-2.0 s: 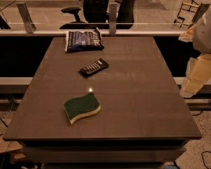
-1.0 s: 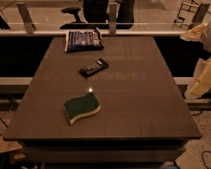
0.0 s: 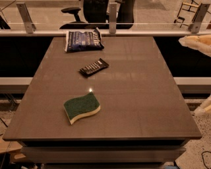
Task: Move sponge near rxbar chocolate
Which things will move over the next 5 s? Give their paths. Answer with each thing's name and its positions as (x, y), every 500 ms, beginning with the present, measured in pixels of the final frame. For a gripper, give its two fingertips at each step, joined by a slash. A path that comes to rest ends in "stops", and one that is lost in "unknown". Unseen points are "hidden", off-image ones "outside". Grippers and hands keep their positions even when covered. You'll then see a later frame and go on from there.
white two-finger robot gripper: (180, 41)/(196, 113) (167, 42)/(186, 115) (157, 46)/(175, 116) (147, 51)/(163, 118) (138, 59)/(149, 121) (130, 59)/(139, 119) (123, 60)/(130, 116) (121, 63)/(128, 119) (119, 70)/(124, 123) (114, 74)/(119, 126) (104, 77)/(112, 127)

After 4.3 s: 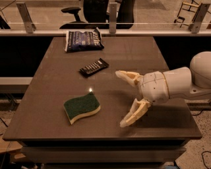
white two-finger robot gripper: (117, 73)/(121, 125) (107, 76)/(114, 127) (98, 78)/(107, 129) (89, 83)/(98, 129) (81, 96)/(86, 120) (80, 104)/(82, 115) (79, 107)/(81, 112) (79, 108)/(80, 111) (78, 108)/(79, 111) (77, 104)/(81, 116) (77, 91)/(88, 128)

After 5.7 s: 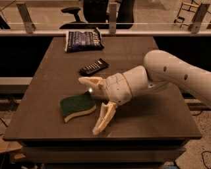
green and yellow sponge: (78, 106) (78, 106) (78, 106) (76, 108) (74, 110) (71, 110) (70, 110) (73, 103) (81, 91) (88, 79) (94, 68)
white two-finger robot gripper: (80, 80)/(95, 133) (83, 79)/(97, 131) (86, 80)/(100, 130) (84, 87)/(94, 123) (82, 94)/(88, 116) (79, 96)/(84, 116) (78, 96)/(83, 115) (82, 89)/(87, 109) (90, 77)/(95, 96) (97, 66)/(102, 84) (104, 56)/(108, 73)

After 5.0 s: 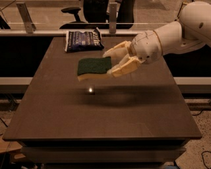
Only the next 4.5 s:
green and yellow sponge: (94, 68) (101, 65) (108, 64) (114, 64) (115, 67) (117, 70) (119, 73) (119, 73) (118, 72) (117, 72)
white two-finger robot gripper: (104, 56)/(108, 73) (111, 53)/(114, 69) (118, 53)/(121, 68) (122, 54)/(125, 68) (124, 58)/(126, 71) (126, 62)/(127, 75) (129, 66)/(129, 79) (128, 66)/(128, 79) (127, 65)/(127, 79) (126, 64)/(126, 78)

